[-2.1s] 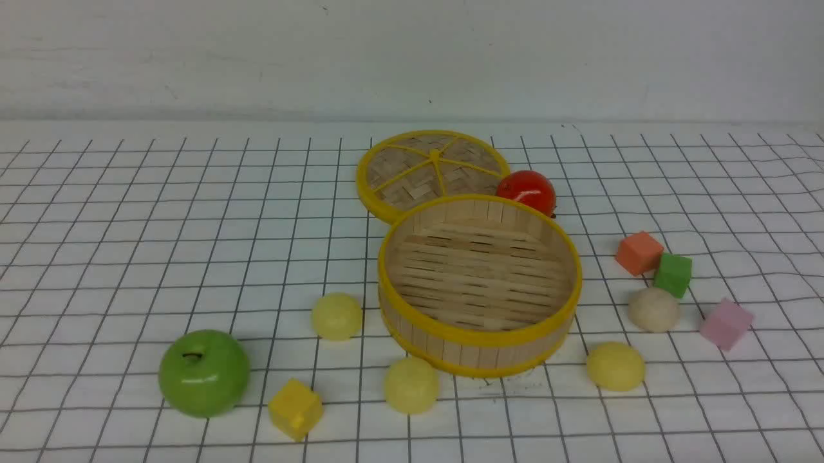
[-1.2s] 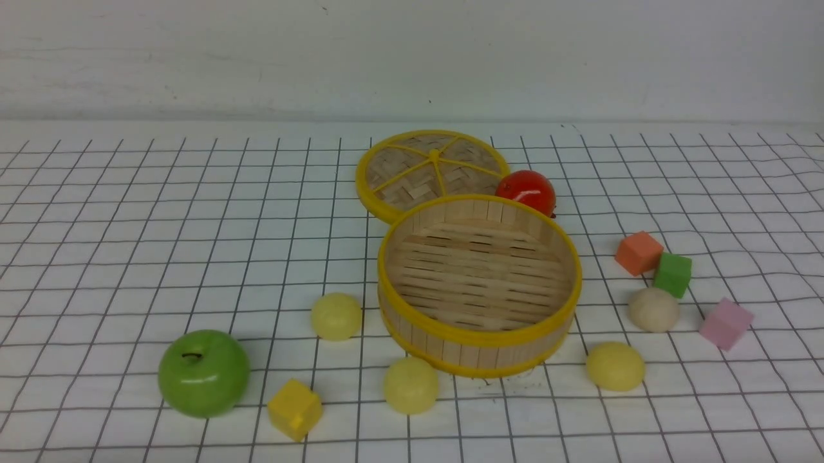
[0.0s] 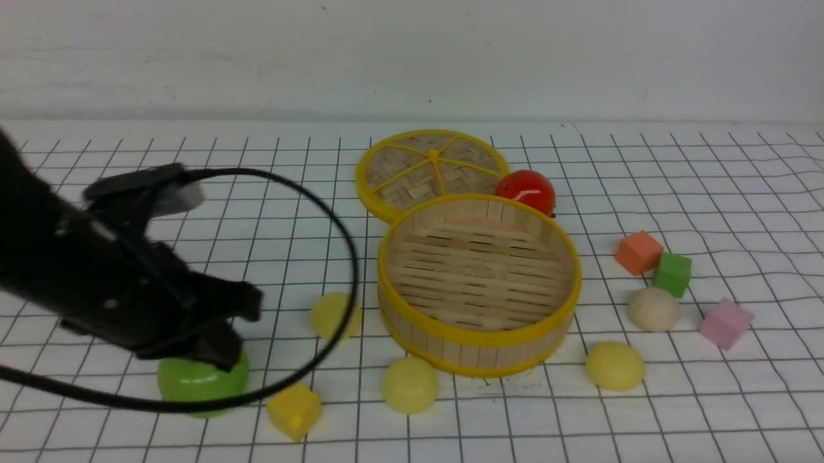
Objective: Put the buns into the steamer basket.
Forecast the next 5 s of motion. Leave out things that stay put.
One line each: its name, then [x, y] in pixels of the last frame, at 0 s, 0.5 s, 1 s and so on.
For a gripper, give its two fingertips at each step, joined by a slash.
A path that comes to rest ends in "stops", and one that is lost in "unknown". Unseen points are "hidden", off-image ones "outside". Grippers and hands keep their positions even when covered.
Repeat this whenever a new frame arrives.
yellow bun: [336, 316] [336, 316] [336, 316] [336, 316] [373, 284] [429, 245] [433, 259] hidden hidden hidden hidden
yellow bun: [411, 385] [411, 385] [411, 385] [411, 385] [411, 385] [411, 385] [411, 385] [411, 385] [411, 385] [410, 386] [442, 336]
robot's left gripper: [211, 360]/[211, 360] [331, 289]/[334, 290] [327, 301]/[355, 310] [332, 301]/[351, 308] [342, 292]/[342, 292] [440, 227]/[440, 227] [417, 228]/[449, 237] [416, 370]/[416, 370] [408, 365]/[432, 380] [409, 368]/[434, 384] [423, 356]/[423, 356]

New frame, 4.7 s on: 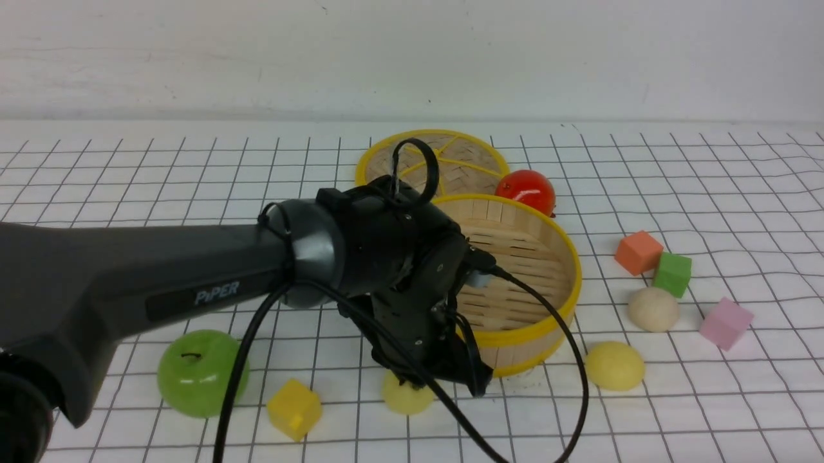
yellow bun: [409, 386] [464, 304] [473, 297] stops
robot's left gripper: [416, 374]/[424, 379] [464, 287]/[464, 287] [472, 285]/[486, 292] [450, 216]/[490, 230] [299, 289]/[299, 289] [212, 432]/[212, 432] outside outside stops
robot's right gripper: outside outside outside outside outside outside [650, 342]/[657, 342] [595, 340]/[626, 337] [604, 352]/[625, 349] [607, 345]/[635, 342] [604, 351]/[634, 348]

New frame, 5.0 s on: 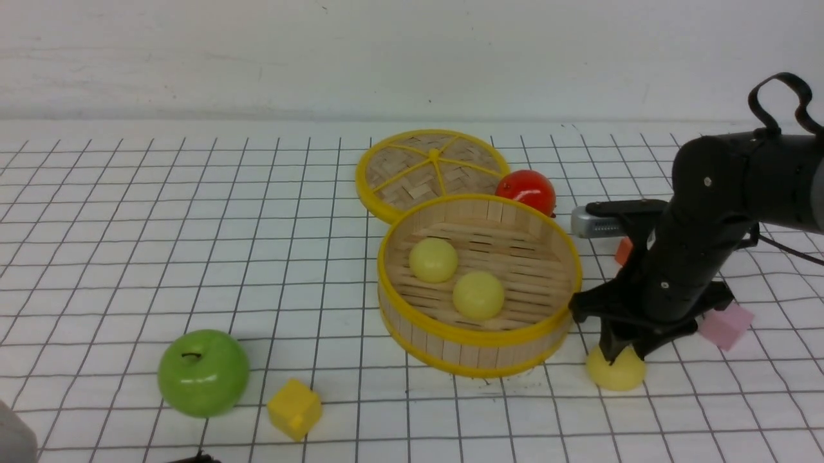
yellow bun: [615, 367] [616, 369] [623, 349] [575, 306] [536, 281] stops
white bun: hidden hidden hidden hidden [654, 310] [654, 310] [654, 310] [655, 310] [611, 261] [560, 231] [525, 237]
robot's right gripper: [604, 351]/[634, 348] [610, 361]/[624, 360] [624, 350]/[626, 350] [548, 255]/[550, 254] [528, 269]/[547, 267] [613, 254]/[651, 249] [645, 285]/[671, 287] [642, 292]/[665, 294] [652, 260]/[654, 260] [494, 215]/[498, 214] [477, 200]/[516, 196]

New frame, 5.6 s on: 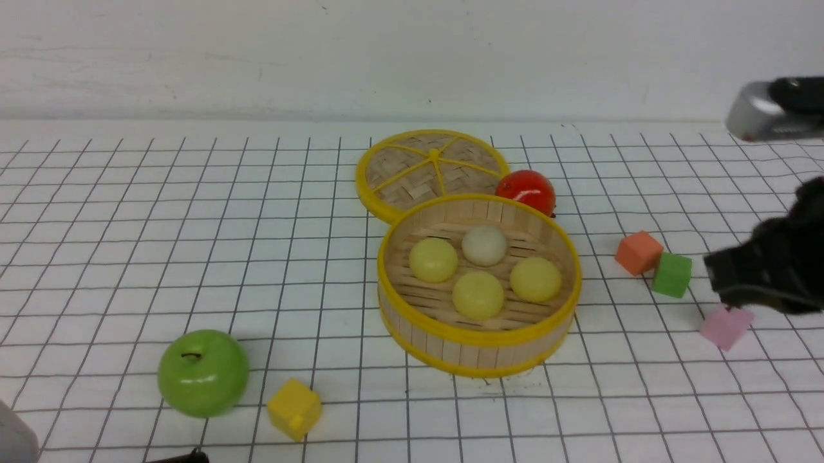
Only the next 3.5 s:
robot's left gripper: outside outside outside outside [193, 443]/[215, 460] outside outside outside
robot's right gripper: [722, 281]/[722, 281] outside outside outside stops

